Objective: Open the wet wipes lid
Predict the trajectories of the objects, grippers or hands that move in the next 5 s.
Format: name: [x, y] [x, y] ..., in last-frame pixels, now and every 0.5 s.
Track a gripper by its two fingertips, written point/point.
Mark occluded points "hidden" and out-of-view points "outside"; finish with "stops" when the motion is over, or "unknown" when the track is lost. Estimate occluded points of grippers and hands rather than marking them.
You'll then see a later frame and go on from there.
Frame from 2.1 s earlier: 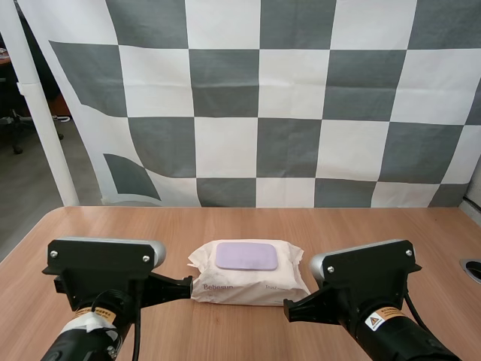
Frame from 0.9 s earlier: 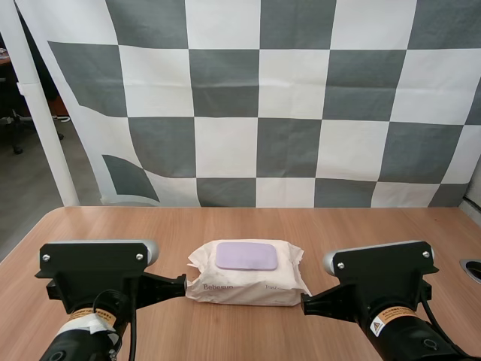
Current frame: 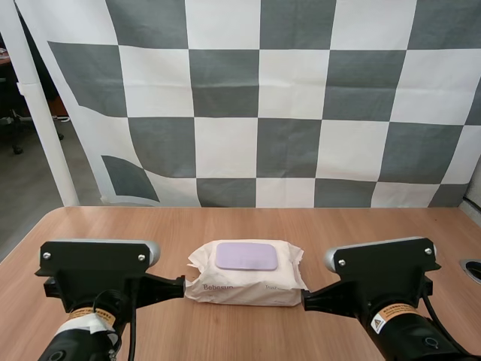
robot's left gripper: [140, 253]/[140, 253] [105, 169]/[105, 169] [97, 162]/[97, 162] [111, 177]/[111, 177] [144, 194]/[159, 197] [164, 217]/[198, 233] [169, 233]/[195, 255] [182, 243]/[197, 270] [199, 238]/[208, 266] [209, 245]/[216, 272] [217, 266]/[217, 267]
robot's right gripper: [344, 266]/[344, 266] [375, 163]/[375, 163] [390, 119]/[390, 119] [356, 155]/[356, 155] [341, 180]/[345, 179] [323, 174]/[364, 151] [323, 174]/[364, 151] [323, 178]/[364, 154] [324, 186]/[364, 162] [323, 189]/[363, 166] [322, 199]/[358, 178]

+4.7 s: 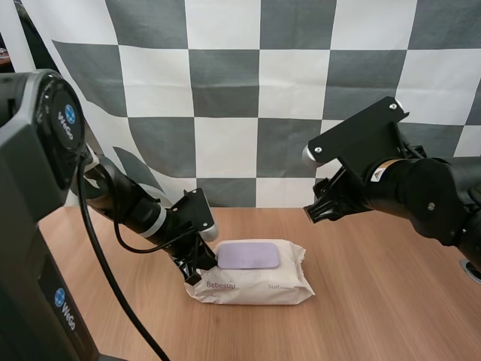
wet wipes pack with purple lid: [250, 272] [251, 272] [251, 271] [252, 271] [252, 271] [252, 270] [256, 270] stops
robot's left gripper: [215, 264]/[216, 270] [215, 262]/[216, 264] [201, 245]/[202, 268] [198, 236]/[201, 262] [207, 259]/[213, 288] [215, 264]/[225, 288] [222, 273]/[223, 277] [229, 273]/[230, 276] stops
robot's right gripper: [321, 191]/[361, 169] [323, 200]/[358, 179] [323, 200]/[358, 179] [323, 200]/[358, 179] [323, 197]/[358, 175] [321, 199]/[356, 179] [317, 204]/[347, 185] [276, 247]/[295, 229] [264, 264]/[267, 238] [263, 261]/[265, 234] [261, 268]/[263, 242]

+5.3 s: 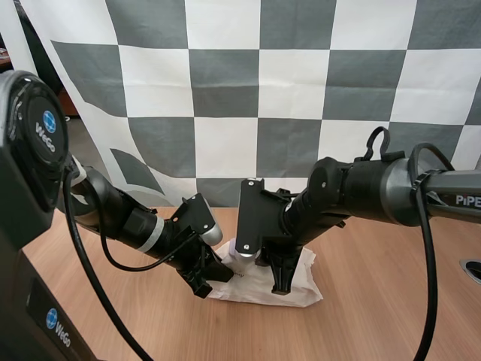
robot's left gripper: [229, 275]/[230, 278] [229, 275]/[230, 278] [228, 279]/[229, 281] [229, 281]/[229, 282] [230, 284]/[230, 285] [230, 285]/[230, 287] [230, 286]/[230, 288] [230, 289]/[231, 290] [219, 272]/[225, 301] [223, 242]/[225, 279] [232, 218]/[232, 219]
robot's right gripper: [261, 262]/[262, 243] [261, 251]/[262, 247] [262, 247]/[262, 243] [257, 230]/[257, 230] [256, 228]/[256, 228] [252, 221]/[252, 221] [249, 239]/[249, 239] [250, 201]/[250, 201] [296, 178]/[296, 178] [333, 144]/[333, 144] [379, 118]/[379, 118]

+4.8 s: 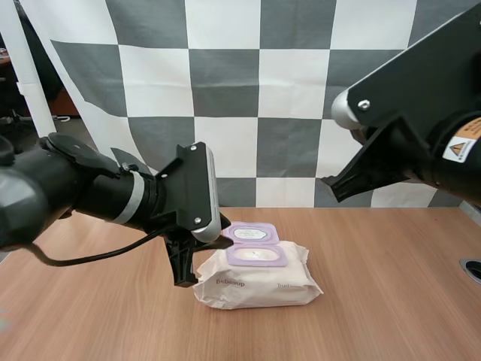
robot's left gripper: [225, 227]/[227, 245] [249, 188]/[249, 188] [213, 196]/[213, 196] [170, 220]/[170, 220] [140, 234]/[140, 234] [137, 239]/[137, 239] [137, 242]/[137, 242] [153, 241]/[153, 241] [151, 255]/[151, 255] [134, 256]/[135, 256] [132, 254]/[132, 254]
robot's right gripper: [359, 126]/[359, 126] [402, 107]/[402, 107] [397, 132]/[397, 132] [362, 169]/[362, 169] [343, 219]/[343, 219] [343, 235]/[343, 235] [345, 240]/[345, 240] [343, 254]/[343, 254] [342, 267]/[342, 267] stops

